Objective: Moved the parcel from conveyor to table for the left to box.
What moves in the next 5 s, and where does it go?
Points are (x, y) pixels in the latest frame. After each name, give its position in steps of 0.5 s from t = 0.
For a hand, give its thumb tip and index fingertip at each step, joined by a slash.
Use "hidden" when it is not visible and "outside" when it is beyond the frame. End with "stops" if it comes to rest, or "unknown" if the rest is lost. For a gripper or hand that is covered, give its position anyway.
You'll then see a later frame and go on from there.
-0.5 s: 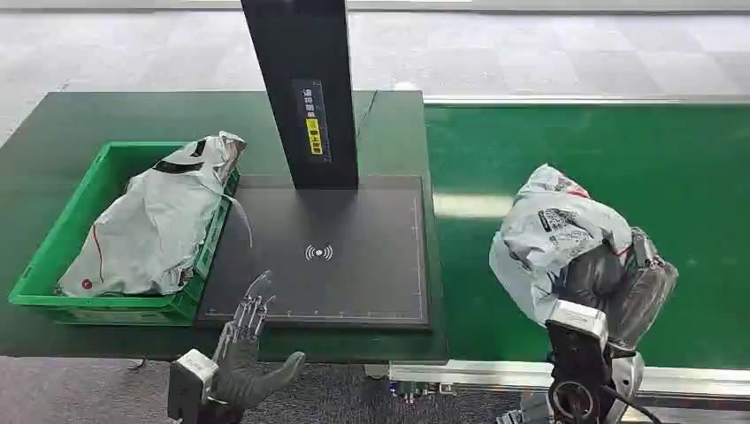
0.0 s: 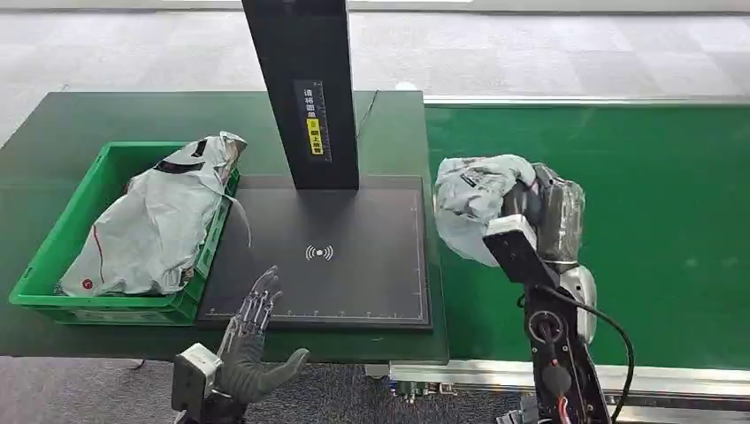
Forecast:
white mailer bag with red and black print: (486, 208) (422, 217) (358, 225) (311, 237) (332, 263) (345, 279) (345, 279) (348, 283) (361, 289) (364, 289) (315, 288)
left robot hand: (304, 353)/(275, 268) (306, 351)/(279, 269) (309, 350)/(282, 270) (302, 349)/(273, 271) (255, 348)/(214, 273) (233, 348)/(185, 273) (276, 336)/(233, 254) (350, 321)/(328, 236) (384, 325)/(384, 263) (370, 321)/(375, 286) (300, 307)/(311, 267)
right robot hand: (506, 194)/(531, 167) (439, 199)/(457, 169) (372, 203)/(384, 171) (326, 211)/(335, 172) (360, 237)/(385, 172) (409, 260)/(453, 185) (450, 269)/(510, 203) (449, 262)/(507, 197) (452, 256)/(510, 193) (457, 262)/(514, 200) (465, 274)/(521, 212)

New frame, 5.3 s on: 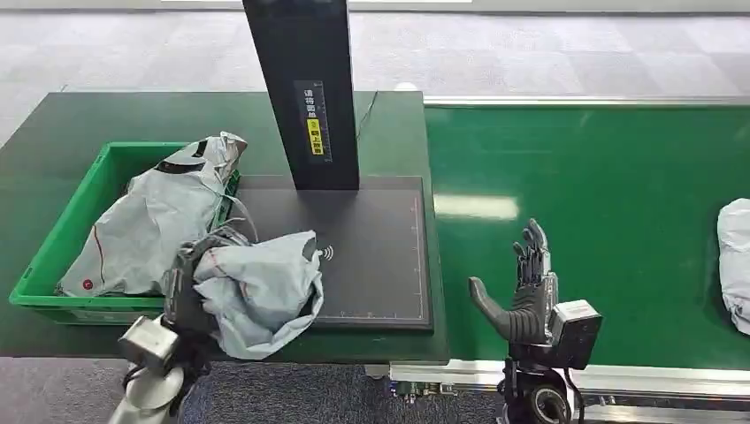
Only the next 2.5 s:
white mailer bag with red and black print: (258, 290) (111, 299) (123, 248) (134, 198) (159, 189) (175, 195)
white mailer bag with red stripe: (742, 266) (739, 267) (737, 268) (735, 269) (731, 270) (725, 271)
left robot hand: (220, 289)/(244, 241) (50, 258)/(35, 206) (80, 224)/(55, 179) (110, 190)/(74, 152) (144, 182)/(110, 133) (158, 183)/(97, 111)

